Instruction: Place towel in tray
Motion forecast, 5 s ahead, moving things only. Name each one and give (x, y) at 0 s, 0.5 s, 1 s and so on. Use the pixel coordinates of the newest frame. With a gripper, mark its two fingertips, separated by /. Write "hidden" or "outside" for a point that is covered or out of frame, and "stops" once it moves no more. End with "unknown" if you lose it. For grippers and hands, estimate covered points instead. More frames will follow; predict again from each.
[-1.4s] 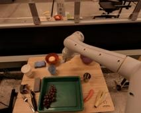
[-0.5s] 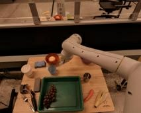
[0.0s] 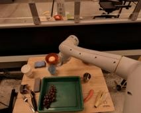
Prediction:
small white towel: (60, 64) (60, 67) (59, 71) (60, 74) (61, 77) (63, 80) (65, 83) (66, 86) (67, 86) stops
robot's right gripper: (62, 61)/(61, 61) (62, 63)/(61, 63) (62, 67)/(61, 67) (61, 74)/(60, 74) (63, 81)/(62, 80) (66, 85)/(65, 84) (66, 86)/(65, 86) (68, 86)/(65, 85) (68, 86)/(66, 85) stops

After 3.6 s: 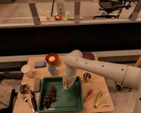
small white towel: (67, 86) (67, 86) (67, 87) (67, 87) (67, 87) (67, 88) (67, 88) (67, 88) stops

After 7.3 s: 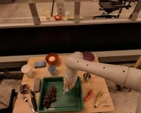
small white towel: (67, 90) (67, 89) (64, 91) stops
robot's right gripper: (72, 88)/(63, 87) (76, 88)/(59, 86) (76, 88)/(59, 86) (76, 88)/(60, 86) (77, 87)/(60, 85) stops

